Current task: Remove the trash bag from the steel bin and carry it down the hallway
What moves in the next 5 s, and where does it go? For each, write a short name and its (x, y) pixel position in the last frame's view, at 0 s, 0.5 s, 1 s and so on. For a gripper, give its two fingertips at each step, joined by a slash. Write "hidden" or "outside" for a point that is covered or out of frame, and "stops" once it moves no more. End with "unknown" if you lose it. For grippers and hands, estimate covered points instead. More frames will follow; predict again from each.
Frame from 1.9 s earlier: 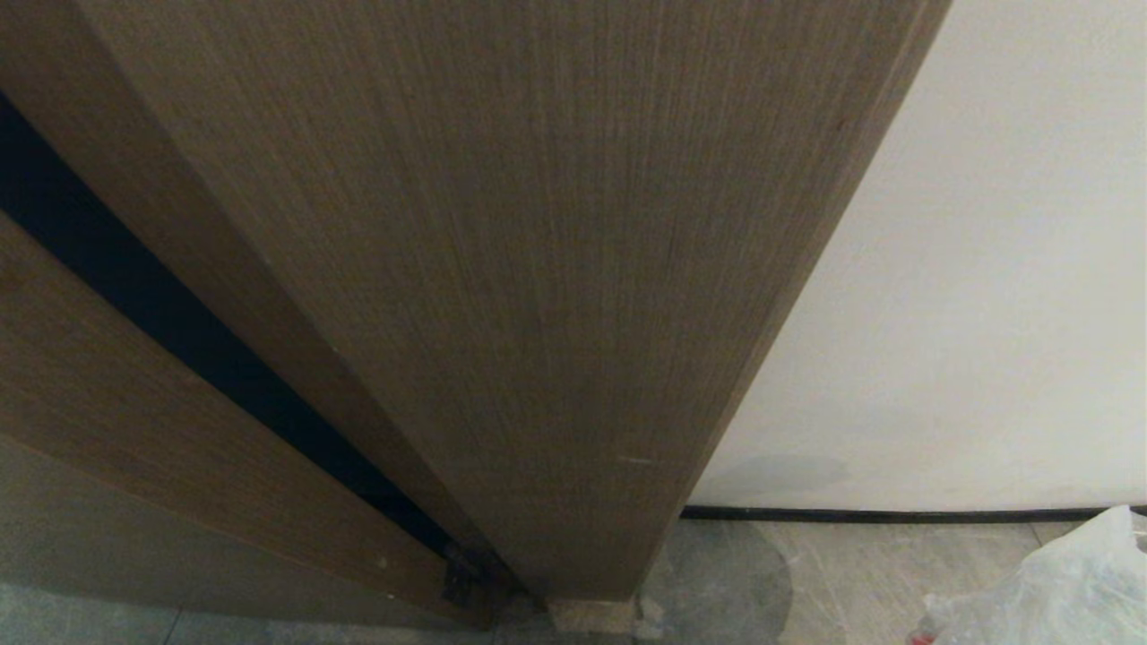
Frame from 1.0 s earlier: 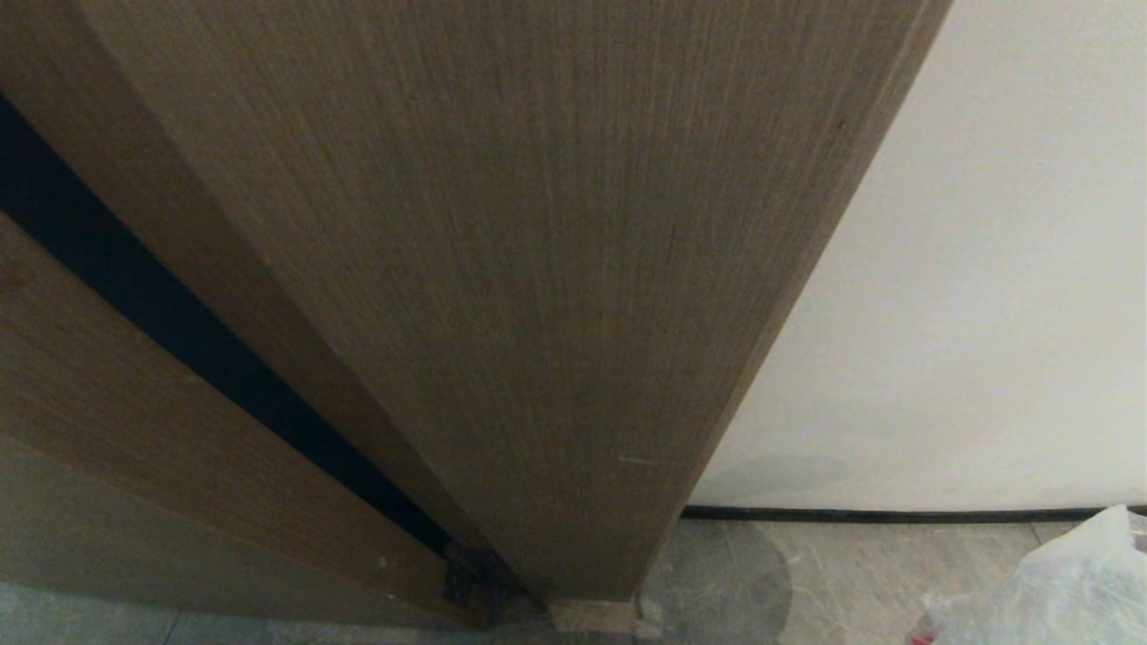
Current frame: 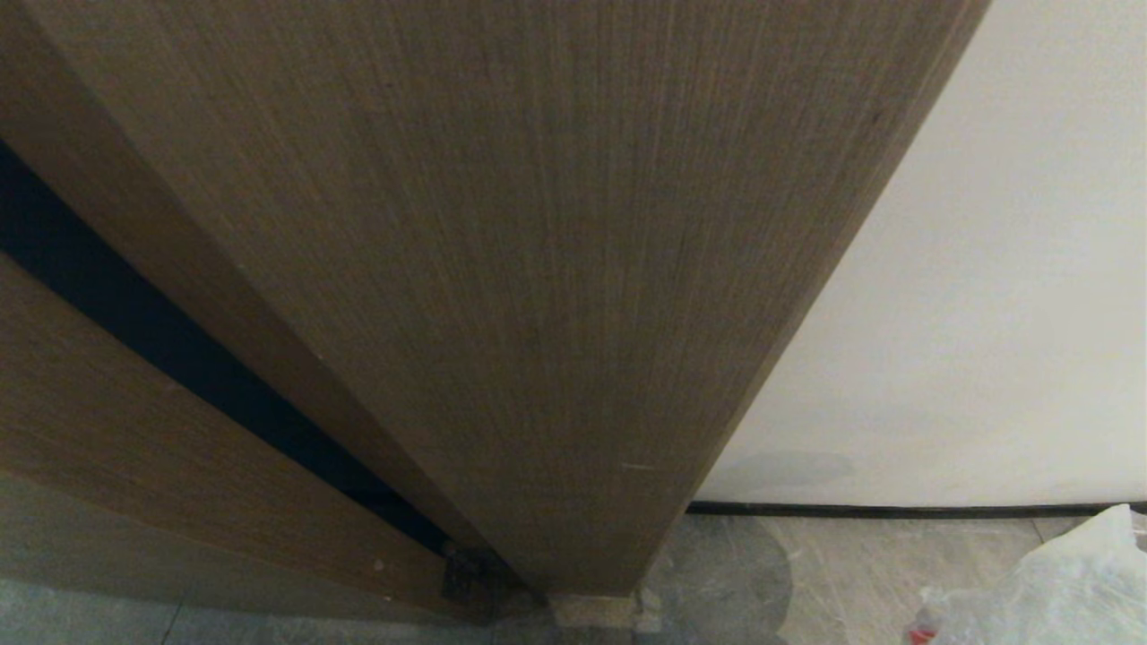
translucent plastic trash bag: (1057, 595) (1061, 596) (1066, 598) (1064, 598) (1052, 595) (1040, 592) (1001, 588) (940, 584) (902, 588) stops
robot's right gripper: outside outside outside outside outside (1140, 561)/(1143, 560) (1092, 577)/(1095, 576) (1032, 550)/(1034, 549) (964, 551)/(1018, 531) (1011, 538)/(1084, 523) (1134, 547)/(1138, 547)

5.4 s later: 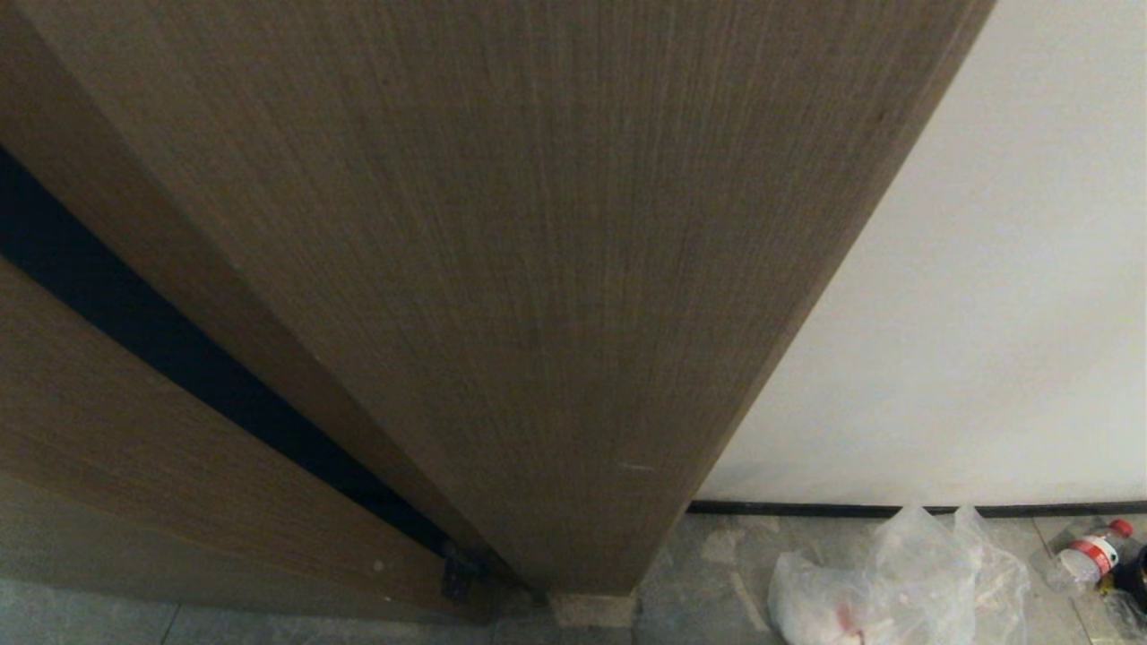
translucent plastic trash bag: (900, 591) (900, 591) (900, 591) (900, 591) (901, 592) (903, 593) (934, 592) (990, 589) (1038, 588) (1079, 589) (1096, 580)

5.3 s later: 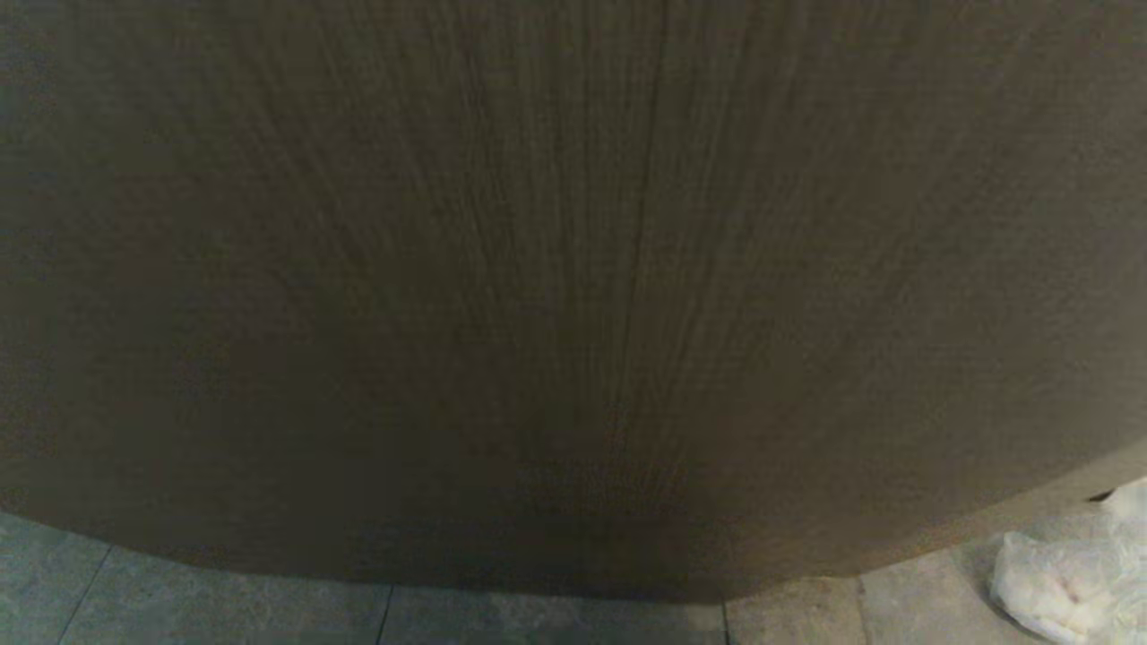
translucent plastic trash bag: (1093, 572) (1074, 521) (1075, 521) (1102, 520) (1126, 523) (1141, 521) hidden hidden hidden hidden hidden

